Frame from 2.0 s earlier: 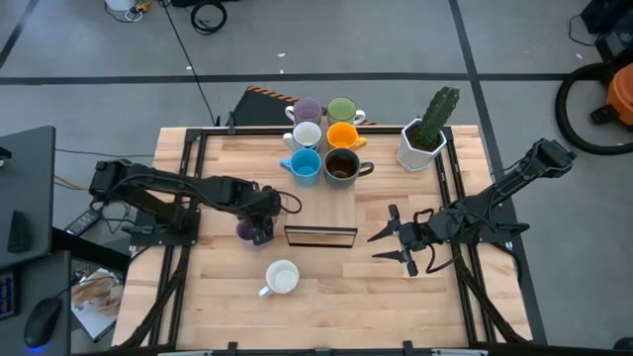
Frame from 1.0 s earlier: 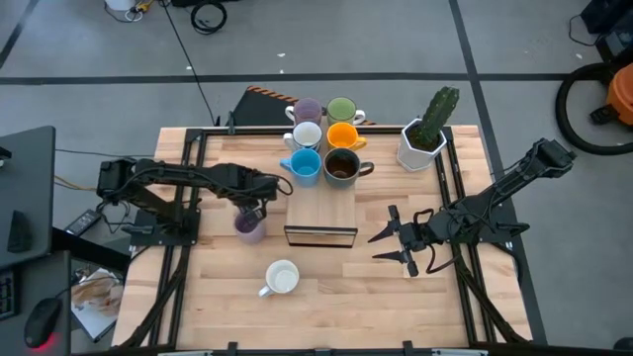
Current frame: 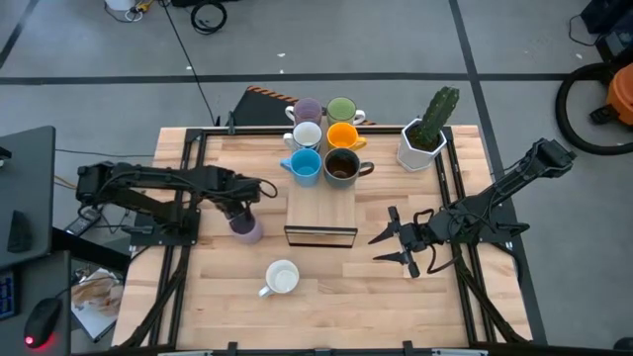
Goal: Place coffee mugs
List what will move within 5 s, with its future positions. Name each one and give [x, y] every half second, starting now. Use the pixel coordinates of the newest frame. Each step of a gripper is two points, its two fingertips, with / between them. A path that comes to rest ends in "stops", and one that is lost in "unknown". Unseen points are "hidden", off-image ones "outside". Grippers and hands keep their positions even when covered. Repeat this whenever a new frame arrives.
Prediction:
lavender mug: [247, 228] [246, 227] [245, 230] [245, 230] [245, 230] [246, 230] [250, 232] [255, 228] [253, 207] [263, 195] [286, 202]
robot's left gripper: [236, 205]/[239, 210] [224, 210]/[228, 216] [219, 223]/[221, 228] [216, 228]/[218, 234] [220, 226]/[224, 242] [227, 230]/[230, 243] [236, 233]/[238, 241] [240, 229]/[241, 233] [236, 208]/[237, 212] [242, 194]/[244, 199] [271, 201]/[271, 206]

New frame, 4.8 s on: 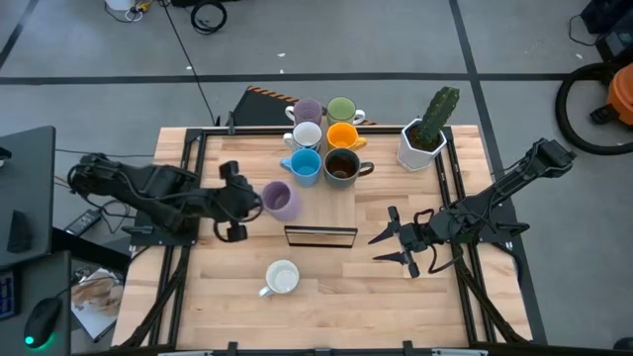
lavender mug: [281, 202] [294, 202] [303, 203] stops
white mug: [282, 277] [282, 277] [282, 277] [282, 277] [282, 277] [282, 277] [282, 277] [283, 278] [292, 281] [301, 276] [303, 274]
robot's left gripper: [261, 198]/[262, 203] [282, 198]/[283, 203] [290, 196]/[290, 200] [290, 186]/[290, 201] [291, 179]/[292, 198] [272, 242]/[272, 258] [248, 280]/[249, 293] [263, 282]/[266, 293] [285, 301]/[285, 313] [295, 294]/[295, 306] [284, 289]/[284, 301]
robot's right gripper: [373, 259]/[368, 244] [373, 259]/[368, 244] [373, 259]/[368, 244] [373, 259]/[368, 244] [373, 259]/[368, 244] [373, 259]/[368, 245] [372, 258]/[368, 243] [367, 258]/[363, 242] [350, 280]/[345, 265] [338, 288]/[335, 273] [326, 296]/[324, 282]

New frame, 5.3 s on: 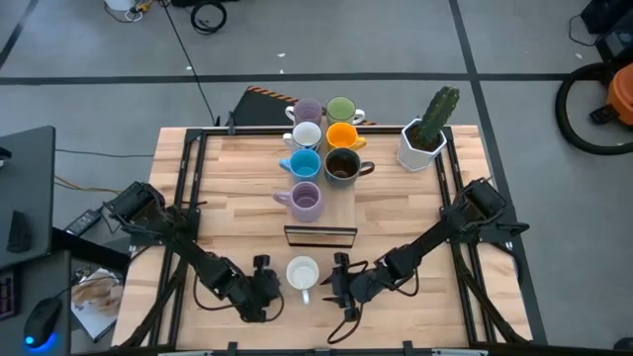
white mug: [303, 274] [303, 274] [305, 273] [309, 269] [311, 268] [311, 268] [310, 266] [310, 264] [325, 267] [344, 271] [352, 265]
robot's left gripper: [280, 286]/[279, 297] [293, 303]/[289, 314] [308, 307]/[306, 319] [323, 298]/[324, 310] [308, 311]/[307, 323] [296, 296]/[296, 308] [295, 295]/[295, 307] [293, 296]/[293, 308] [285, 302]/[284, 315] stops
robot's right gripper: [323, 299]/[321, 285] [322, 303]/[322, 288] [326, 313]/[327, 298] [327, 312]/[329, 297] [327, 303]/[330, 289] [321, 301]/[327, 288] [315, 288]/[322, 277] [317, 287]/[321, 280] [324, 285]/[325, 283] [332, 295]/[333, 292] [345, 301]/[346, 297]

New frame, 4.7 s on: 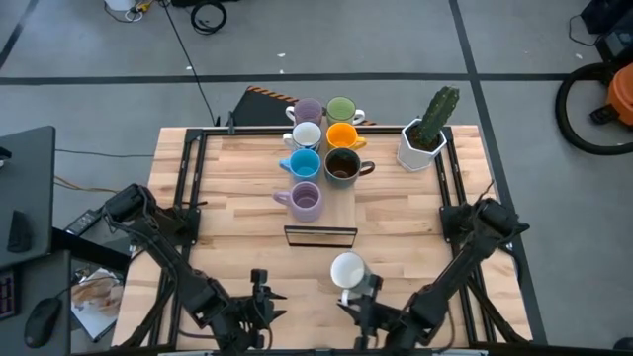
white mug: [351, 273] [353, 259] [352, 239] [345, 216] [342, 206] [344, 206] [345, 205] [349, 218] [355, 240] [360, 261] [349, 285]
robot's left gripper: [286, 300]/[285, 312] [288, 305]/[286, 317] [291, 313]/[288, 325] [292, 310]/[289, 323] [291, 310]/[288, 323] [292, 310]/[288, 322] [292, 310]/[288, 322] [292, 310]/[288, 322] [291, 309]/[288, 322] [297, 301]/[295, 314] [298, 295]/[297, 307]
robot's right gripper: [337, 301]/[338, 298] [351, 291]/[352, 288] [353, 274]/[352, 270] [343, 251]/[342, 247] [343, 238]/[342, 235] [347, 239]/[346, 236] [349, 238]/[348, 235] [351, 239]/[349, 237] [373, 251]/[372, 248] [381, 294]/[379, 291] [357, 321]/[355, 318]

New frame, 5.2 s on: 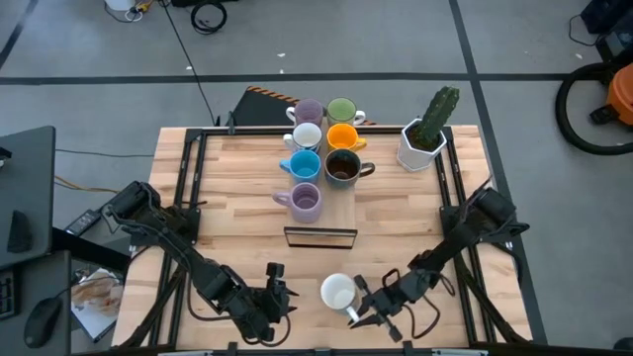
white mug: [340, 295] [333, 295] [326, 295] [326, 292] [327, 288] [327, 285] [326, 283] [325, 281] [326, 279] [328, 276] [330, 273]
robot's right gripper: [350, 328]/[349, 325] [335, 332]/[333, 329] [333, 328]/[331, 325] [338, 325]/[335, 314] [343, 307]/[343, 295] [347, 294]/[348, 282] [342, 289]/[343, 278] [341, 288]/[342, 282] [342, 290]/[342, 285] [343, 290]/[343, 285] [349, 277]/[349, 272]

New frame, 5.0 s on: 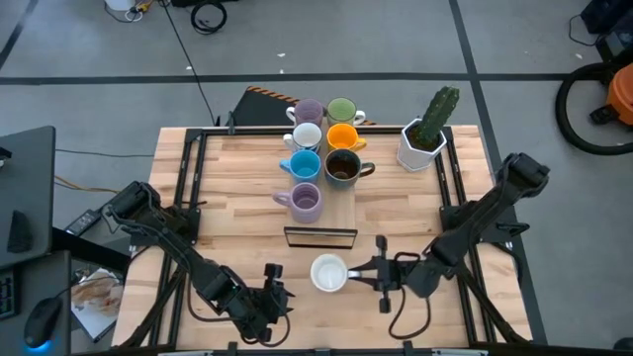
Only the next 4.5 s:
white mug: [330, 273] [333, 248] [336, 223] [338, 210] [342, 208] stops
robot's left gripper: [294, 298]/[292, 310] [293, 299]/[291, 311] [293, 299]/[291, 311] [291, 301]/[289, 313] [290, 301]/[288, 313] [290, 300]/[288, 313] [289, 301]/[286, 313] [279, 274]/[276, 287] [259, 235]/[258, 247] [240, 205]/[240, 217]
robot's right gripper: [349, 277]/[349, 272] [358, 253]/[358, 247] [357, 226]/[357, 220] [355, 216]/[356, 211] [361, 215]/[362, 210] [360, 216]/[362, 208] [362, 214]/[365, 197] [389, 206]/[390, 187] [397, 202]/[398, 185] [396, 195]/[400, 180]

